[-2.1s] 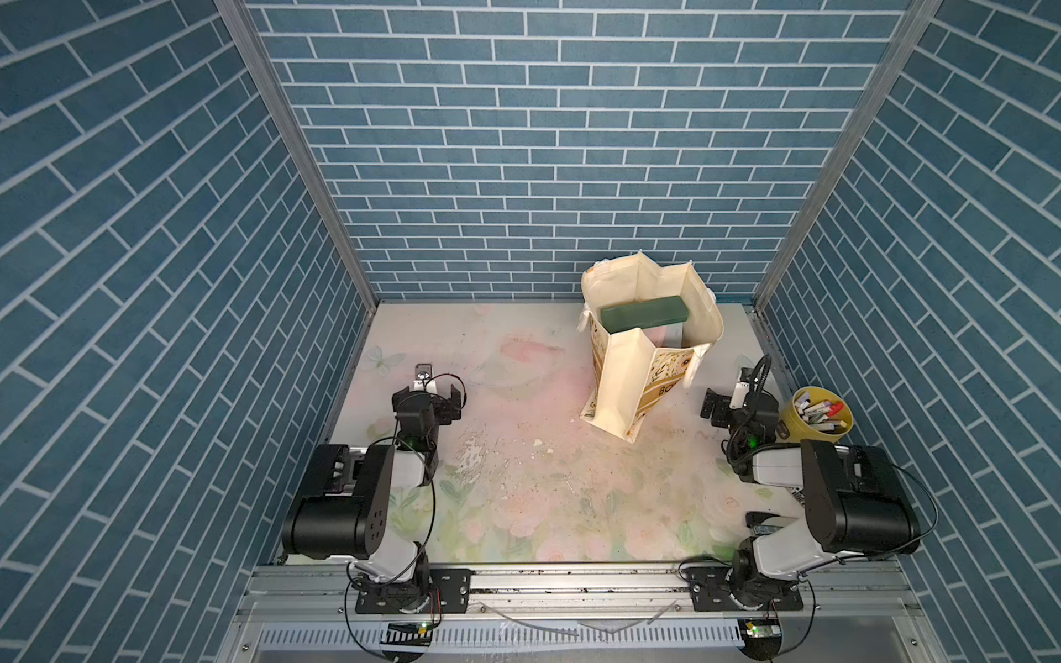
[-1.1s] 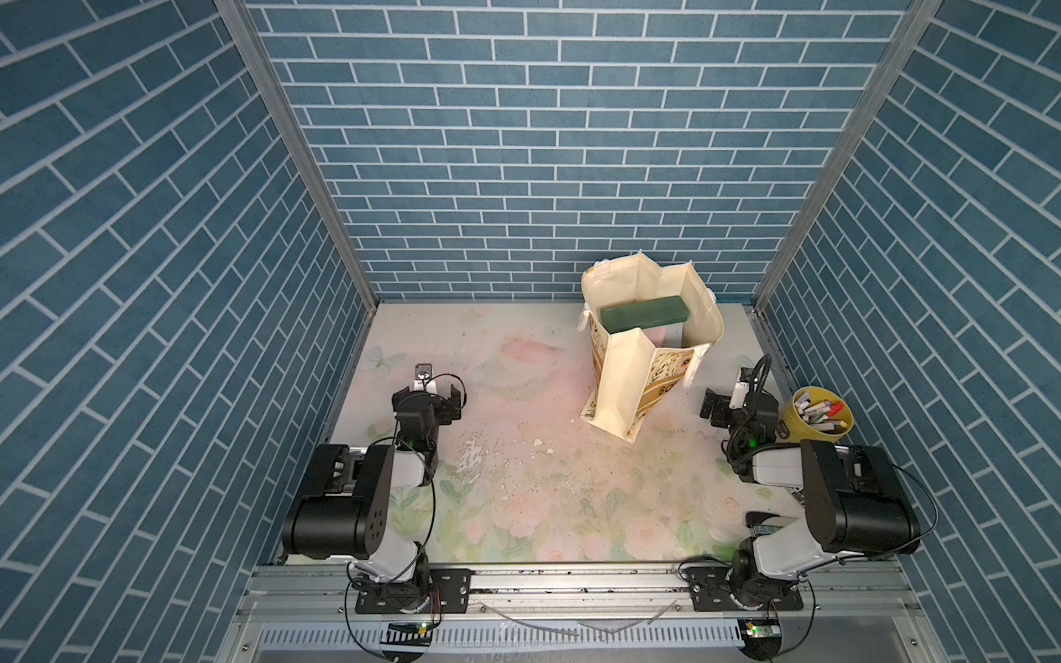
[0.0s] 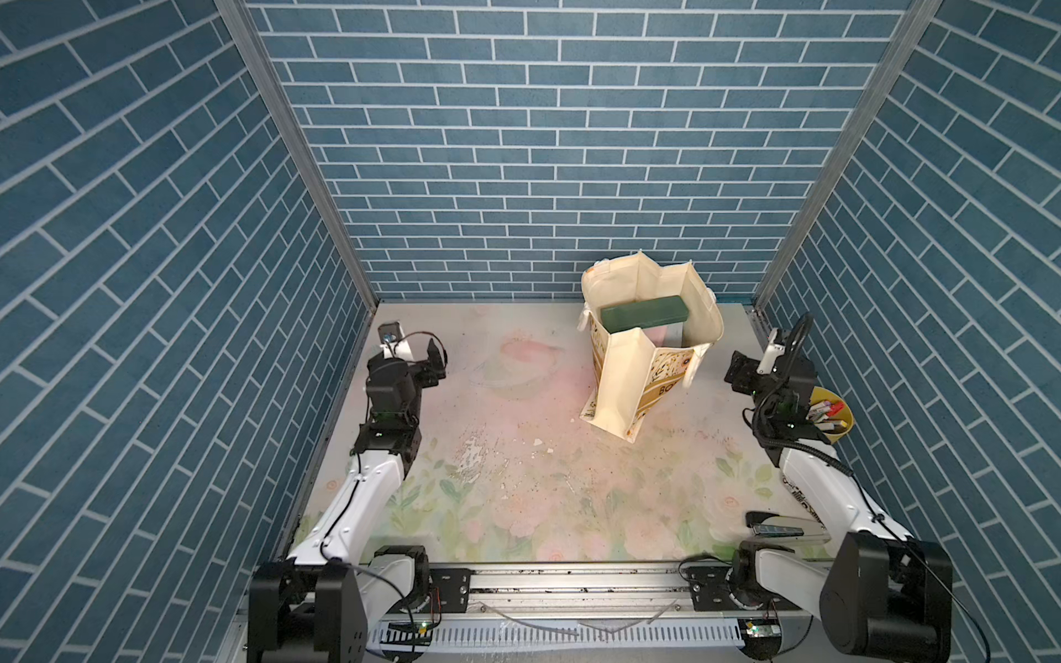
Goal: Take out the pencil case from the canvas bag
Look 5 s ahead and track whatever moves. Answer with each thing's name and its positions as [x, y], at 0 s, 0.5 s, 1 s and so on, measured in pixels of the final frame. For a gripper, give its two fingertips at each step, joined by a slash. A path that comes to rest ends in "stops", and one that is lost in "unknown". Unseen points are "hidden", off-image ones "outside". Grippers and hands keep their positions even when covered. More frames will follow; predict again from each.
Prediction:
cream canvas bag: [647, 343] [647, 343] [647, 343] [645, 343] [642, 341] [639, 341] [622, 344] [589, 353] [582, 355] stops
dark green pencil case: [643, 313] [643, 313] [643, 313] [642, 313] [642, 313] [639, 314] [627, 325] [609, 350] [609, 361] stops
pink case: [652, 336] [652, 336] [652, 336] [650, 336] [648, 336] [644, 337] [626, 339] [597, 341] [594, 345] [600, 349] [602, 352]
robot's left gripper: [394, 348]/[434, 342] [485, 287]/[516, 284] [562, 277]/[586, 274] [584, 294]/[599, 288] [593, 290]/[594, 290] [595, 288]/[596, 288] [580, 285]/[581, 285] [565, 292]/[566, 292] [565, 292]/[566, 292] [570, 296]/[571, 296] [576, 299]/[577, 299]
robot's right gripper: [734, 354]/[770, 364] [723, 358]/[751, 370] [721, 340]/[745, 353] [711, 335]/[732, 349] [708, 325]/[729, 339] [709, 319]/[731, 334] [667, 326]/[687, 337] [634, 356]/[653, 363] [640, 343]/[658, 344] [626, 345]/[650, 356] [622, 356]/[648, 375]

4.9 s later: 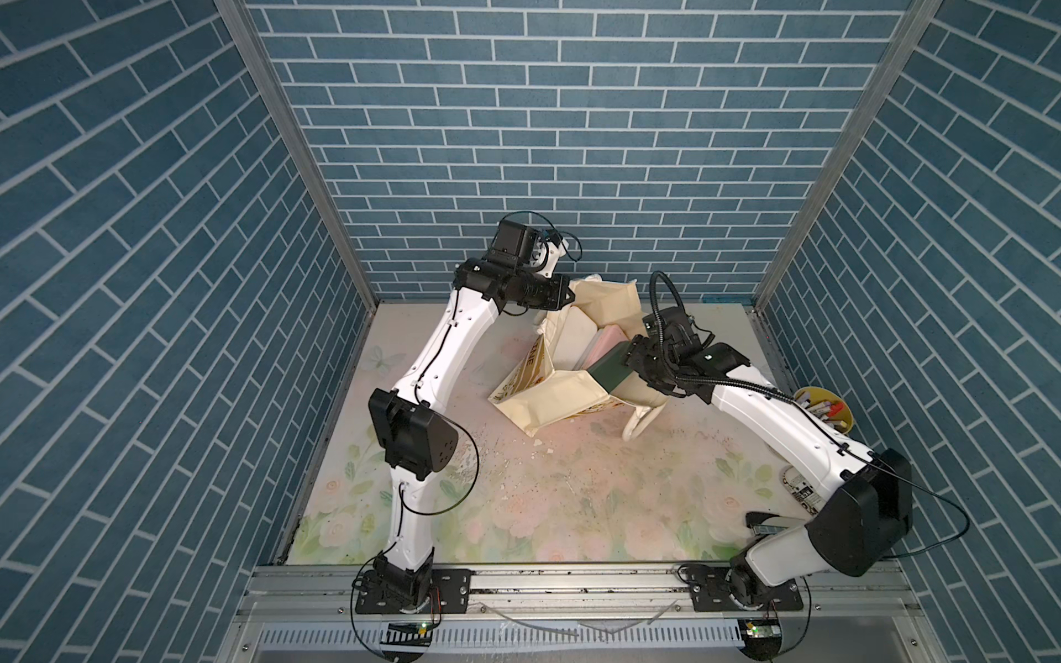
robot's right gripper: [623, 354]/[649, 372] [611, 358]/[637, 379] [602, 357]/[627, 381] [597, 356]/[619, 381] [600, 358]/[624, 385] [595, 360]/[612, 382] [596, 354]/[611, 374] [594, 354]/[615, 378] [598, 364]/[619, 385] stops

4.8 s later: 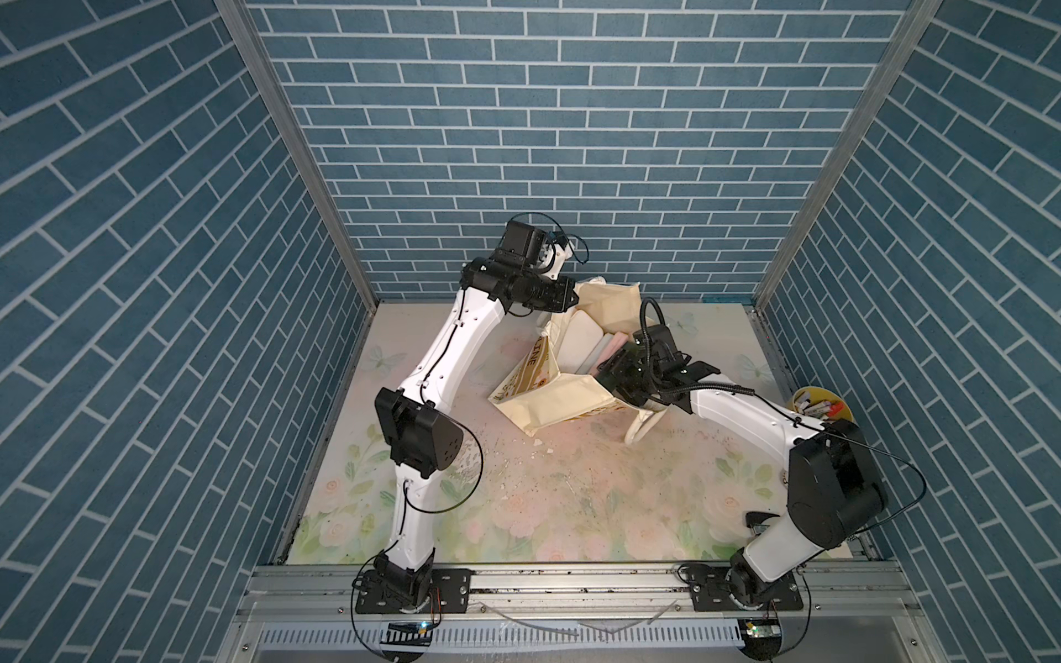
dark green pencil case: [620, 368] [621, 368] [622, 368] [623, 369] [626, 373] [627, 376] [628, 376] [628, 375] [630, 365] [632, 352] [636, 330]
white case: [580, 343] [581, 344] [582, 345] [583, 345] [584, 345] [584, 345] [584, 345] [584, 345] [580, 343] [573, 341] [554, 341]
robot's left gripper: [577, 301]/[578, 301] [577, 301]/[578, 301] [578, 301]/[579, 301] [579, 301]/[580, 301] [579, 302]/[580, 302] [579, 301]/[580, 301] [579, 301]/[580, 302] [579, 301]/[580, 301] [577, 299]/[578, 299] [564, 293]/[565, 293] [537, 293]/[538, 293]
robot's right gripper: [600, 367]/[617, 387] [609, 367]/[620, 380] [615, 372]/[625, 385] [607, 368]/[621, 384] [616, 377]/[625, 386] [620, 380]/[628, 388] [621, 380]/[628, 388] [622, 377]/[629, 385] [628, 367]/[635, 375] [632, 347]/[638, 353] [632, 323]/[637, 329]

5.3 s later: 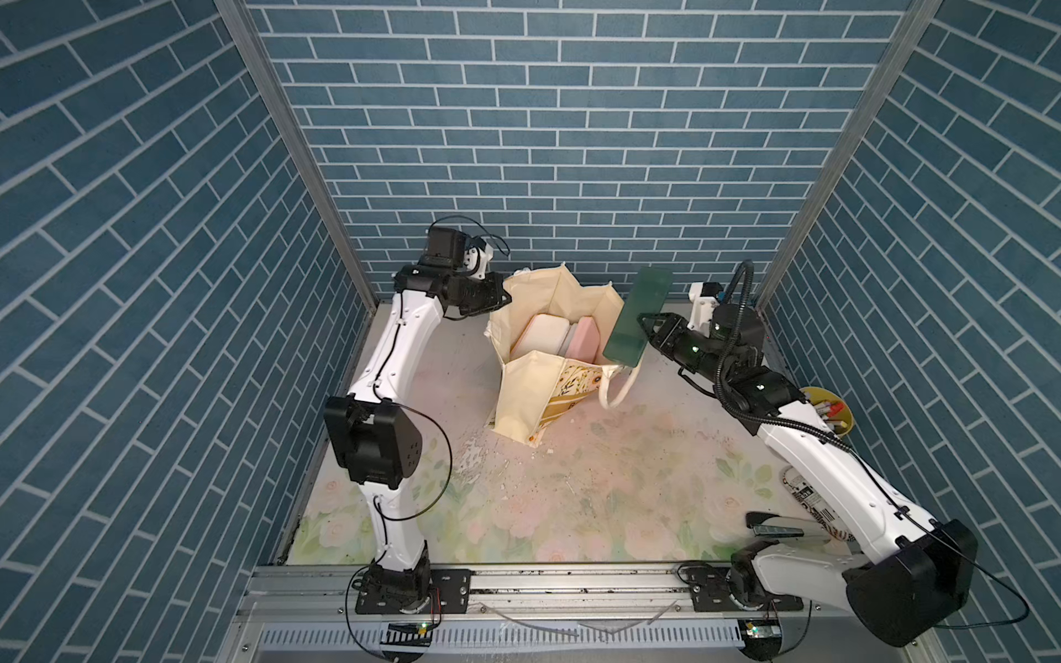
cream canvas bag: [552, 350] [538, 354] [529, 356] stops
dark green pencil case: [638, 317] [663, 319] [655, 330] [631, 349] [605, 366] [590, 372] stops
pink case: [582, 343] [564, 342] [555, 341] stops
white case: [542, 341] [524, 344] [516, 345] stops
robot's left gripper: [511, 299]/[512, 299] [481, 314]/[482, 313] [460, 322]/[461, 322] stops
robot's right gripper: [640, 316]/[647, 321] [665, 317]/[672, 324] [658, 330]/[665, 336] [628, 347]/[635, 353] [605, 363]/[611, 369] [585, 367]/[590, 373] [588, 370]/[596, 378] [600, 373]/[614, 384] [610, 357]/[624, 367] [623, 350]/[638, 359] [614, 314]/[629, 321]

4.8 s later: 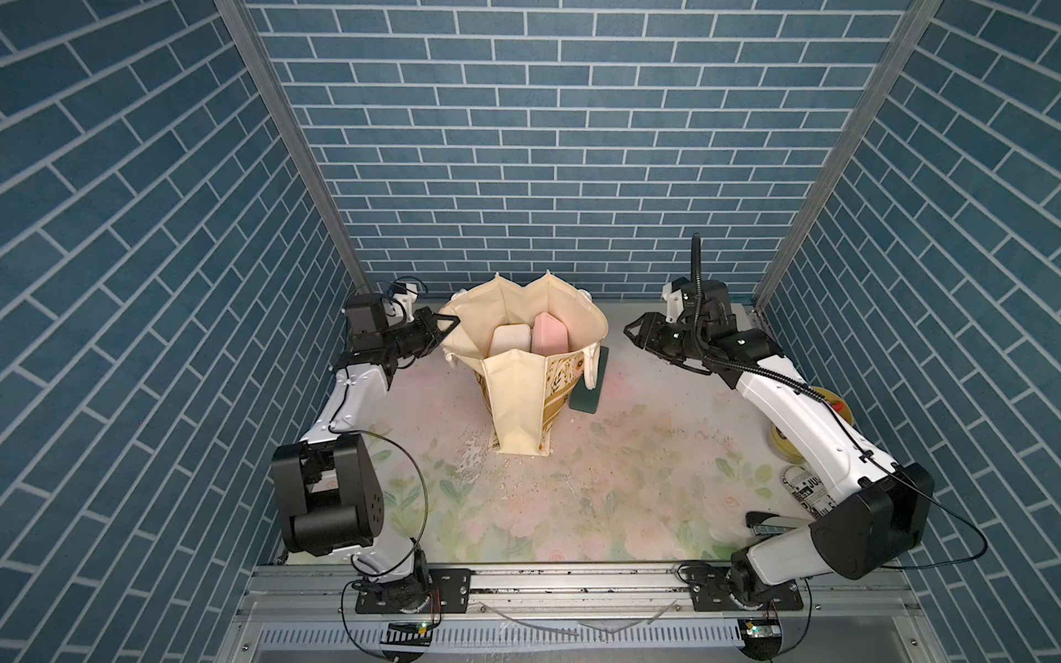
cream canvas bag: [522, 355] [521, 356] [511, 366] [492, 386] stops
pink case: [550, 338] [549, 338] [534, 345] [516, 380] [521, 382] [528, 390] stops
white case: [511, 345] [509, 346] [497, 351] [479, 365] [484, 365] [496, 367] stops
robot's left gripper: [458, 319]/[458, 319] [458, 320]/[458, 320] [455, 318]/[455, 318] [449, 316]/[449, 315] [452, 318]/[453, 317] [477, 319]/[477, 318] stops
robot's right gripper: [625, 330]/[640, 338] [572, 320]/[587, 323] [516, 362]/[530, 362] [480, 406]/[493, 404] [517, 377]/[537, 373] [526, 375]/[547, 370] [527, 378]/[551, 381] [523, 377]/[546, 383] [518, 374]/[541, 382] stops

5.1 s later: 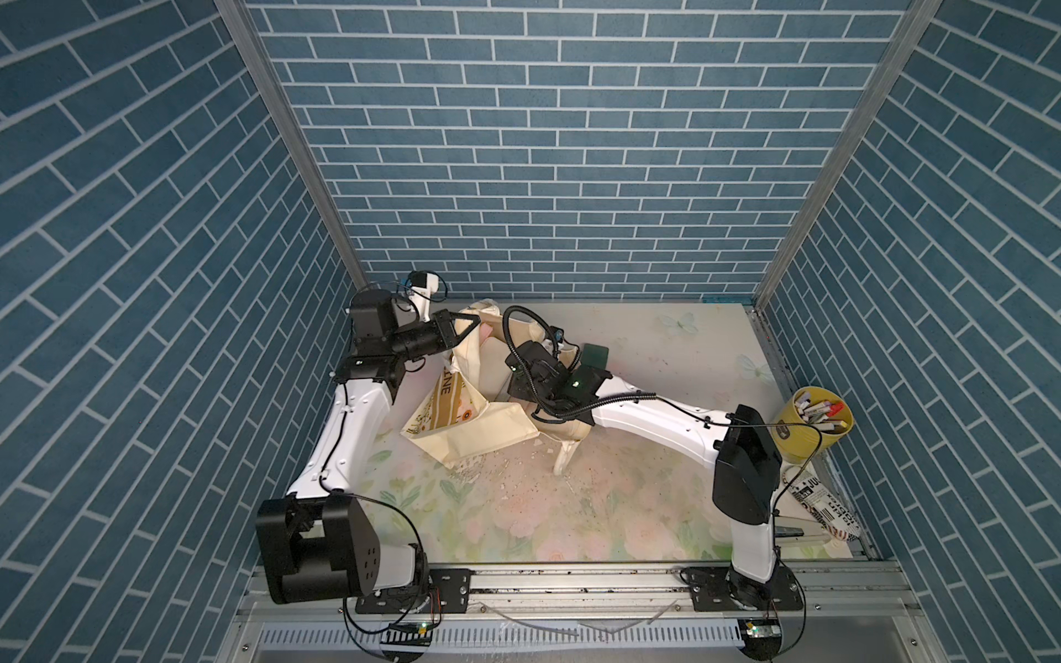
robot's right gripper: [514, 374]/[538, 381] [516, 379]/[537, 384] [512, 386]/[530, 388] [503, 394]/[526, 397] [511, 394]/[533, 400] [522, 392]/[543, 399] [522, 394]/[543, 403] [518, 391]/[538, 400] stops

